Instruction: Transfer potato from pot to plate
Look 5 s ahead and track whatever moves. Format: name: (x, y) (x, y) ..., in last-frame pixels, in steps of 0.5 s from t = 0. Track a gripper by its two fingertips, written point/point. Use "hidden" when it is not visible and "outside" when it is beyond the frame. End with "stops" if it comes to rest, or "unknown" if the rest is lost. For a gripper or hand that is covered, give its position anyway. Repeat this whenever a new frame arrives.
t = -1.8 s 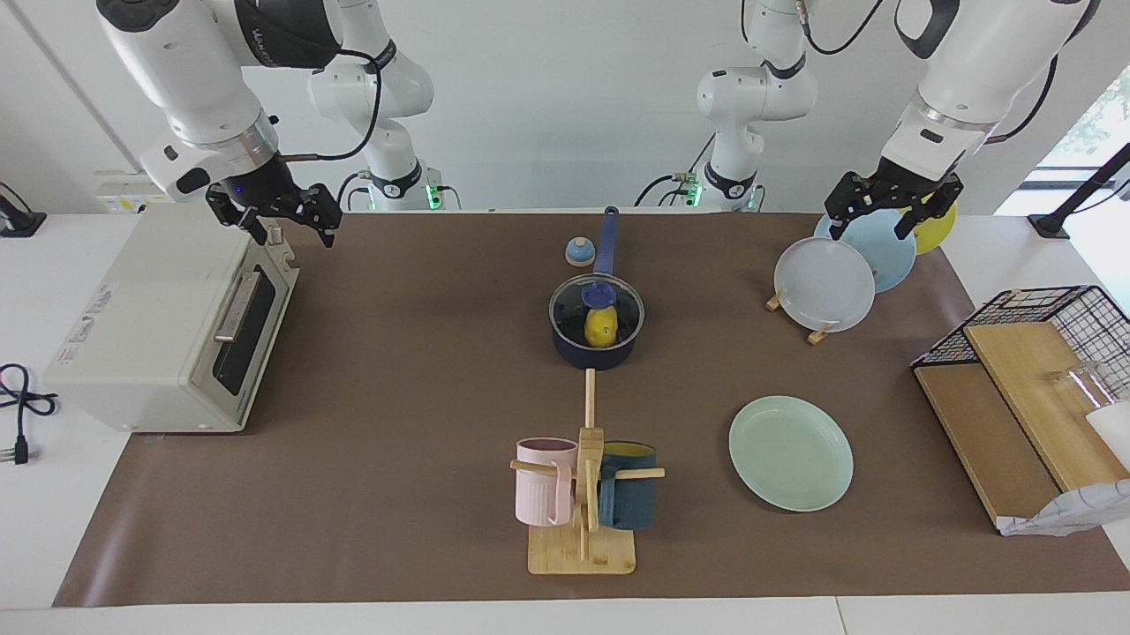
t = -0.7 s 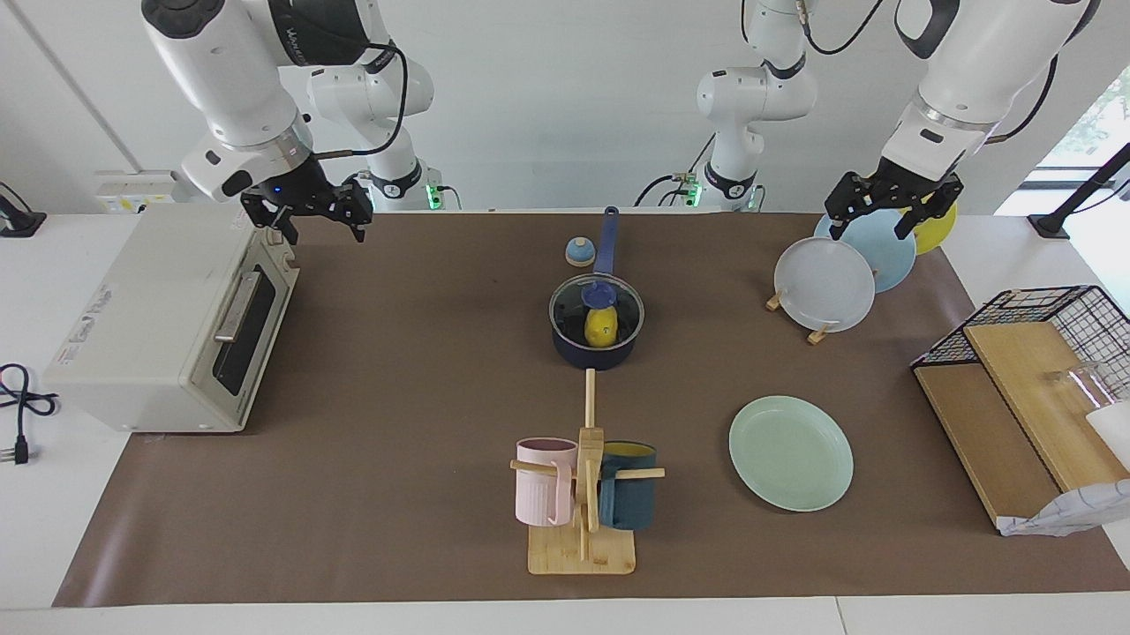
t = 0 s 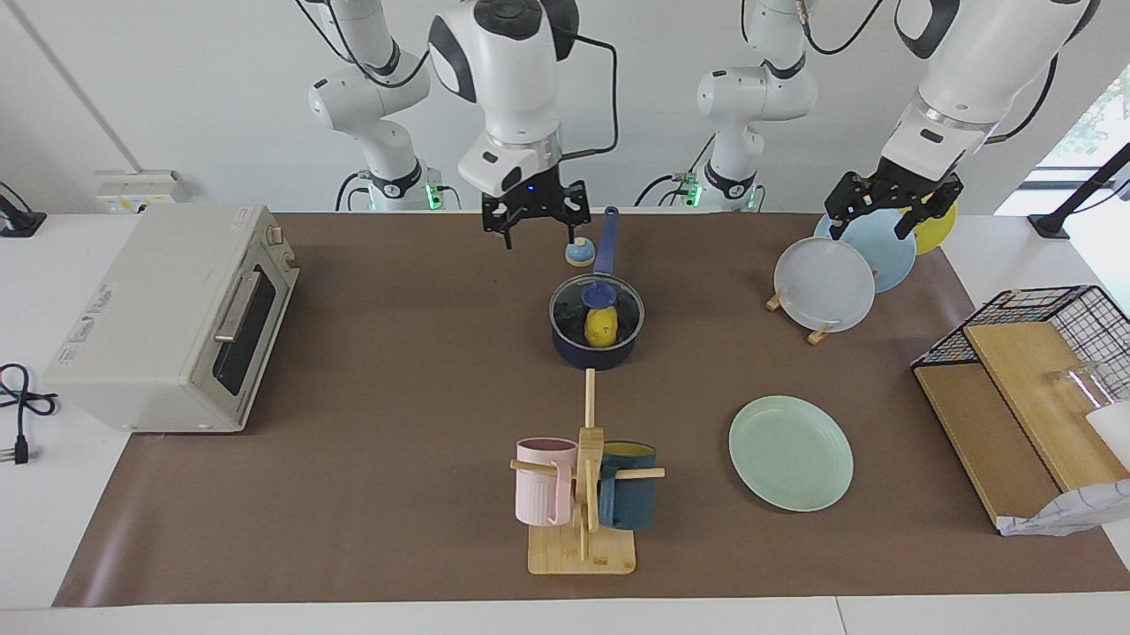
glass lid with blue knob: (597, 312) (597, 312) (597, 312) (597, 312) (597, 312) (597, 312) (579, 320) (507, 344) (413, 366) (396, 367) (380, 368)
robot's left gripper: (839, 235)/(899, 233) (839, 235)/(899, 233) (839, 235)/(899, 233) (839, 235)/(899, 233) (839, 235)/(899, 233) (839, 235)/(899, 233) (837, 235)/(898, 233) (828, 234)/(889, 233) (732, 237)/(794, 241) (616, 253)/(670, 260) (581, 297)/(629, 302)
robot's right gripper: (512, 246)/(569, 242) (579, 280)/(632, 275) (584, 304)/(632, 299) (578, 305)/(626, 301) (575, 306)/(620, 301) (581, 307)/(615, 304) (578, 308)/(612, 304) (486, 340)/(524, 333) (380, 362)/(418, 352) (347, 371)/(382, 361) (336, 365)/(386, 351)

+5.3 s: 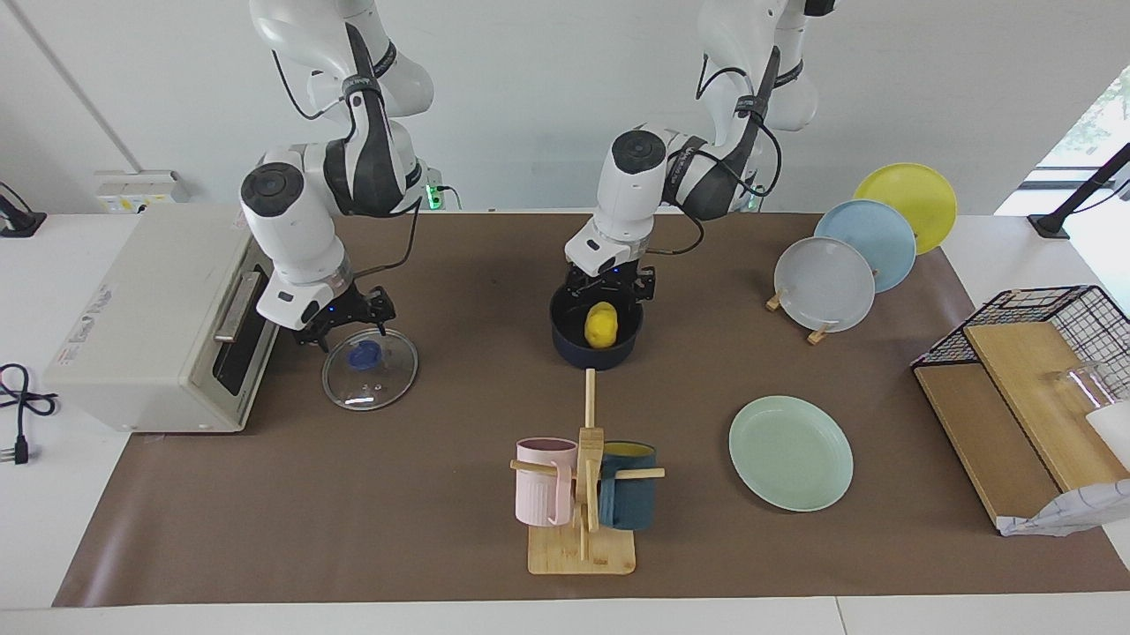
yellow potato: (600, 325) (600, 325) (600, 325) (598, 325) (595, 326) (681, 363) (770, 402) (817, 444) (803, 459) stops
robot's left gripper: (580, 304)/(628, 308) (579, 313)/(626, 316) (573, 315)/(618, 317) (574, 317)/(614, 319) (581, 320)/(608, 321) (628, 303)/(660, 302) (779, 351)/(812, 351) (800, 437)/(830, 437) (788, 449)/(818, 449) (785, 442)/(833, 442) (858, 359)/(916, 357)
robot's right gripper: (328, 347)/(381, 332) (298, 260)/(361, 252) (279, 243)/(343, 237) (273, 238)/(338, 233) (259, 236)/(324, 233) (257, 234)/(321, 231) (249, 234)/(313, 232) stops

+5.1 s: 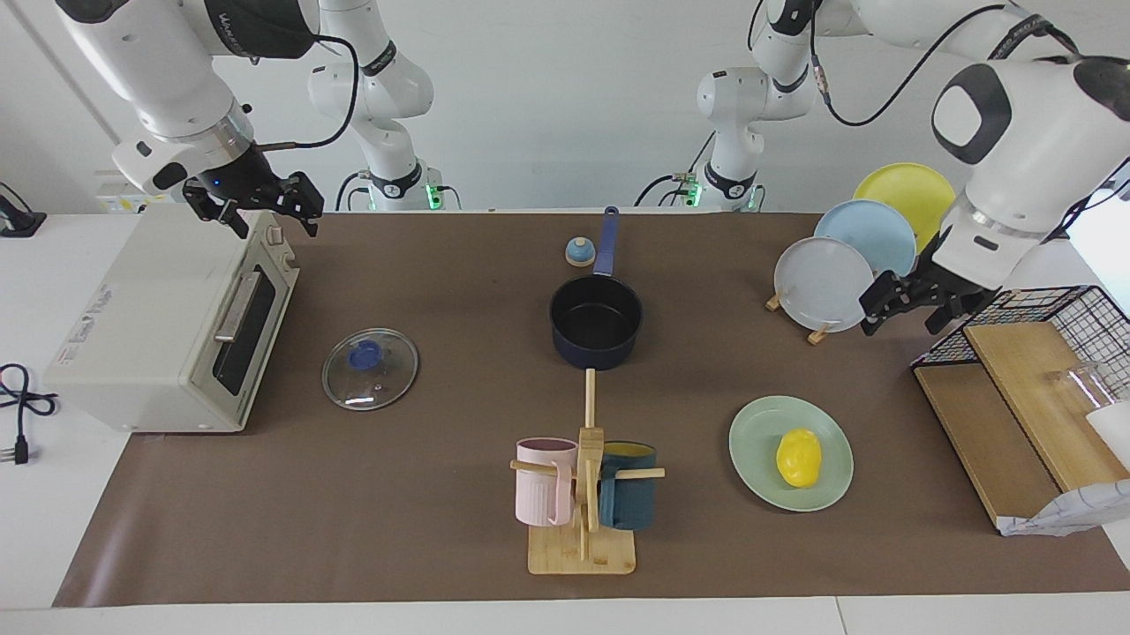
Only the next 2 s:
robot's left gripper: (870, 330)/(930, 328) (856, 245)/(915, 244) (840, 236)/(900, 235) stops

